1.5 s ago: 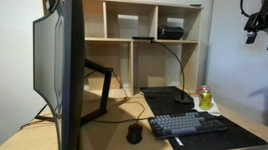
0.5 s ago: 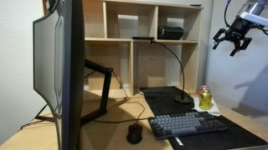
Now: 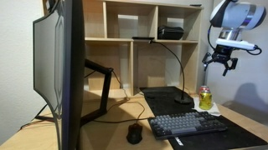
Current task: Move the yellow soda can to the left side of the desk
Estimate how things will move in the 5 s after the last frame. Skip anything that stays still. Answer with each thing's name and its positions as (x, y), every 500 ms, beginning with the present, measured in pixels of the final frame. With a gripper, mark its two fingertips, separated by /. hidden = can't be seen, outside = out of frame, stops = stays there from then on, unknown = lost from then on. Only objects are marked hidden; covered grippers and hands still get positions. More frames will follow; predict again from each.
yellow soda can: (205, 100) (205, 100) (205, 100) (205, 100) (205, 100) (205, 100) (205, 100) (204, 99) (204, 96) (203, 83) (191, 81)
gripper: (223, 76)/(206, 71) (219, 84)/(203, 80) (215, 87)/(200, 82) (215, 91)/(201, 86) (212, 94)/(199, 88) (213, 97)/(200, 91) (213, 100)/(201, 94) (209, 100)/(200, 95) (208, 96)/(200, 92) (207, 82)/(198, 78) (201, 81)/(192, 76)

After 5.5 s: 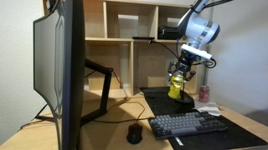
yellow soda can: (176, 86) (164, 87) (141, 92) (132, 94) (123, 97) (121, 99) (120, 101) (120, 100) (120, 101) (123, 102) (130, 101)
gripper: (180, 86)/(171, 81) (169, 86)/(160, 82) (144, 91)/(135, 88) (142, 93)/(133, 89) (126, 96)/(117, 92) (124, 97)/(116, 93) (123, 101)/(115, 97) (123, 100)/(115, 96) (123, 100)/(115, 96) (128, 101)/(120, 98) (133, 101)/(126, 98)

